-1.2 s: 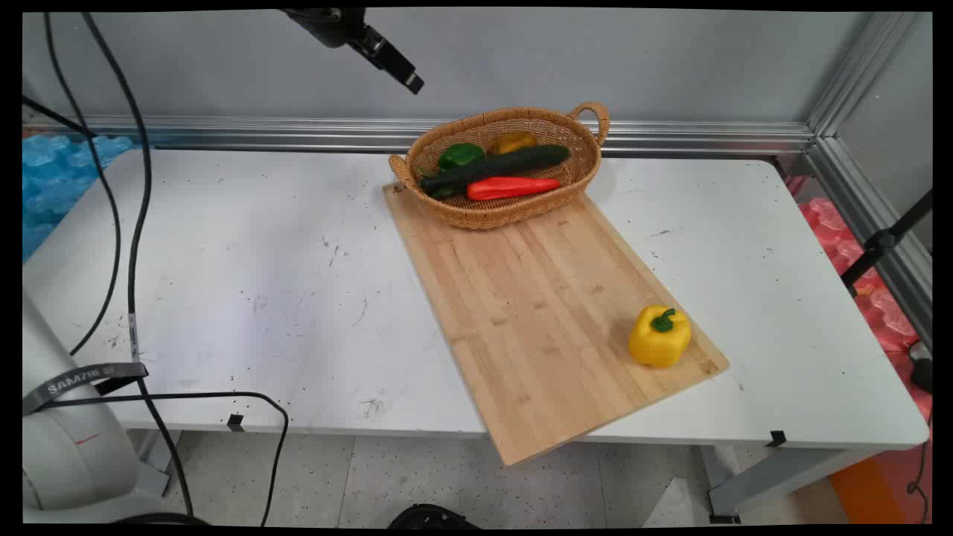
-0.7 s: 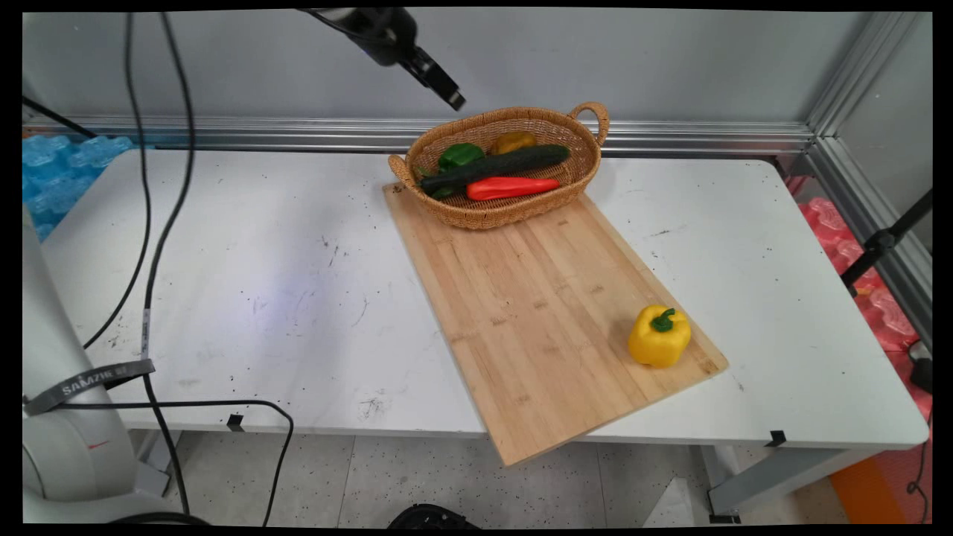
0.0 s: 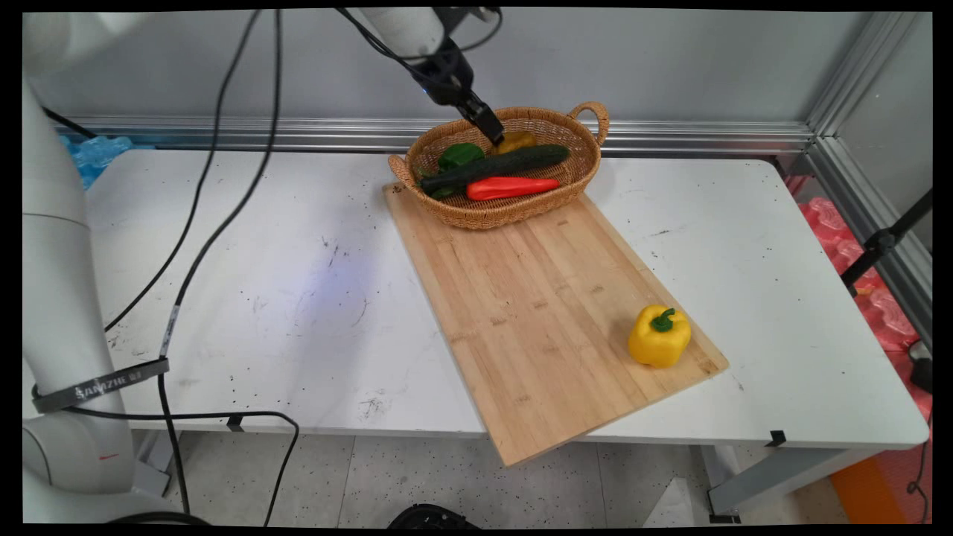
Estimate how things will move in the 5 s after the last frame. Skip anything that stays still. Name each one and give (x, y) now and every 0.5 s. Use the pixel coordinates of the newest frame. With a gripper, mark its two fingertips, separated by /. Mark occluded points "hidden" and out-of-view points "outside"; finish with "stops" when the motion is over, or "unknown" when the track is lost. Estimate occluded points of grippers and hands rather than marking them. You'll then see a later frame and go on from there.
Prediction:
dark green cucumber: (496, 165) (496, 165) (496, 165) (495, 155) (493, 130) (499, 128) (519, 167) (538, 206) (557, 247) (563, 279) (563, 293)
black robot gripper: (499, 143)/(493, 132) (507, 154)/(500, 143) (515, 165)/(508, 153) (513, 157)/(507, 144) (513, 135)/(507, 120) (522, 134)/(516, 117) (542, 173)/(535, 156) (562, 212)/(554, 194) (579, 252)/(570, 235) (584, 283)/(575, 266) (582, 298)/(573, 281)

